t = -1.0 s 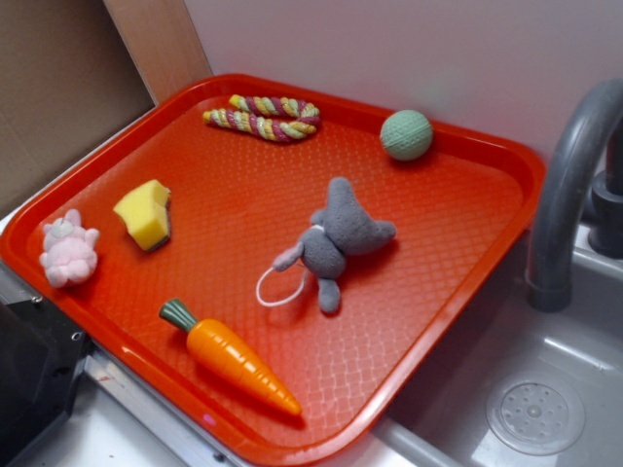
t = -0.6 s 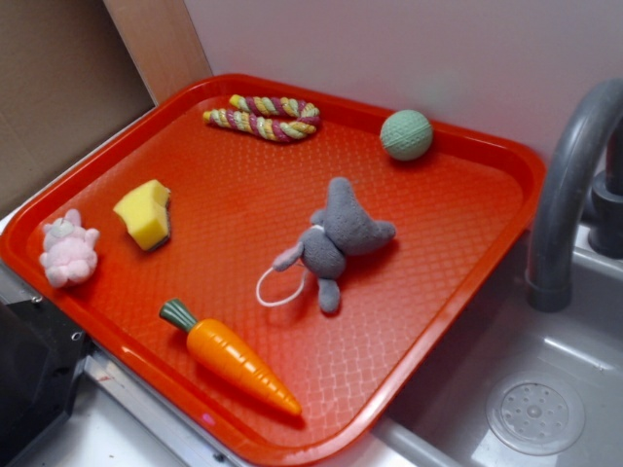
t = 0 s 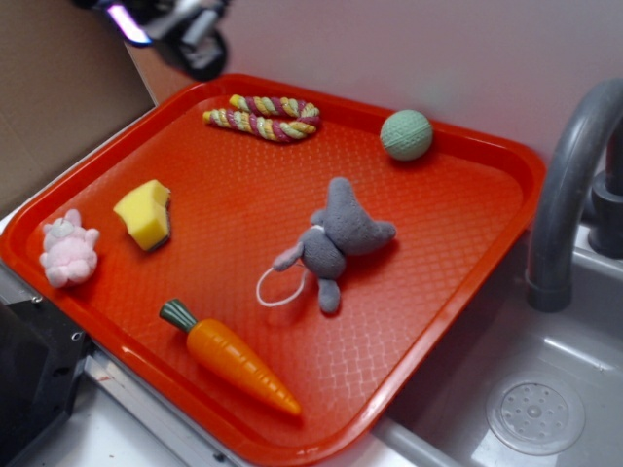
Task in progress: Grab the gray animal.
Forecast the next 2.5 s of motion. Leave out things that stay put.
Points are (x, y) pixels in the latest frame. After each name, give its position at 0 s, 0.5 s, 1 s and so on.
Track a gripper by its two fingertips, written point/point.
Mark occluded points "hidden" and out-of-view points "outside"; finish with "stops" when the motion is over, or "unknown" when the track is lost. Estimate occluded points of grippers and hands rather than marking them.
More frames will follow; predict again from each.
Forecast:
gray plush animal: (336, 241) (336, 241) (335, 241) (332, 239) (321, 208) (234, 82)
black robot gripper: (146, 47)/(208, 76) (284, 124)/(344, 160) (330, 183)/(374, 220) (341, 202)/(365, 234) (333, 175)/(351, 203) (249, 52)/(285, 75)

